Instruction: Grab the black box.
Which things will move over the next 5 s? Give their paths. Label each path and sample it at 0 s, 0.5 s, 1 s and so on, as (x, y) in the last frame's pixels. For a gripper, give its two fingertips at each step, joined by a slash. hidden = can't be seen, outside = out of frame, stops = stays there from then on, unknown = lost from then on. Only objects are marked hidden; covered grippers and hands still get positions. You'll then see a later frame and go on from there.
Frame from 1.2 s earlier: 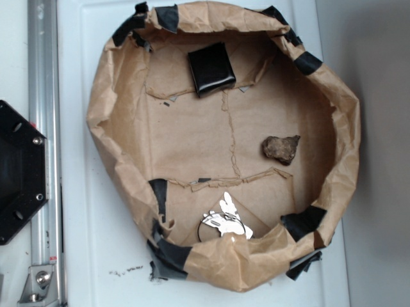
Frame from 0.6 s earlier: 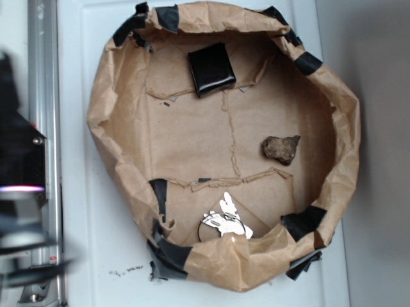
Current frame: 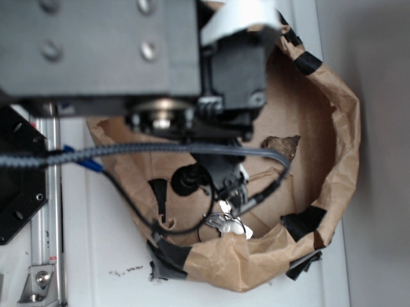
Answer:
robot gripper: (233, 187)/(197, 95) (238, 180)/(193, 96) (249, 164)/(194, 104) (251, 114)/(188, 81) (247, 75)/(179, 55) (242, 76)/(173, 54) (245, 86)/(178, 63) (253, 88)/(188, 67) (262, 85)/(199, 65) (250, 82)/(209, 67) (238, 81)/(202, 67)

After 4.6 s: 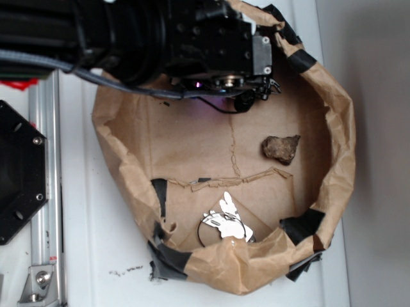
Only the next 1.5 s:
robot gripper: (246, 81)/(211, 68) (238, 92)/(202, 76) (237, 146)/(202, 124) (206, 171)/(183, 139)

